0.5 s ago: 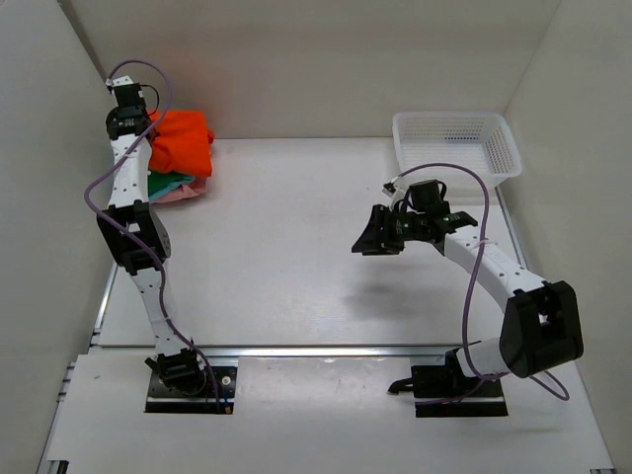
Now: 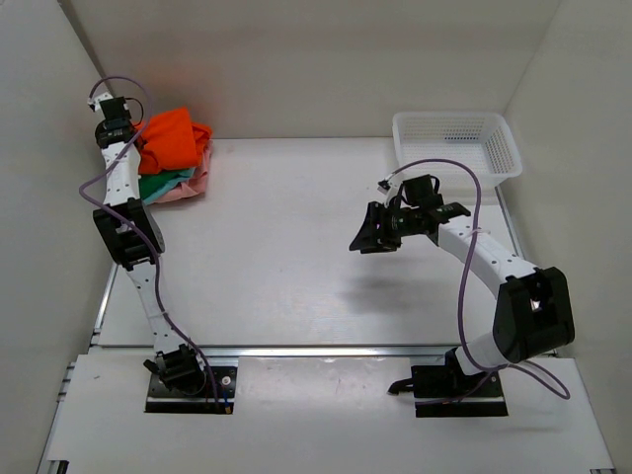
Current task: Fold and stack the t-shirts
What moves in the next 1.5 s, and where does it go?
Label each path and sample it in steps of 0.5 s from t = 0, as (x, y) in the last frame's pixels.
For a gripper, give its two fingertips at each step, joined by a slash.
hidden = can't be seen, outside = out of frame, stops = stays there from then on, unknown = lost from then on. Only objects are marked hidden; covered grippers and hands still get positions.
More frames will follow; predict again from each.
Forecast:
robot's left gripper: (130, 148)/(131, 148) (112, 161)/(134, 145) (118, 192)/(144, 174) (189, 241)/(211, 227)
robot's right gripper: (350, 248)/(360, 251) (348, 248)/(358, 251) (354, 256)/(364, 257) (375, 244)/(384, 246)

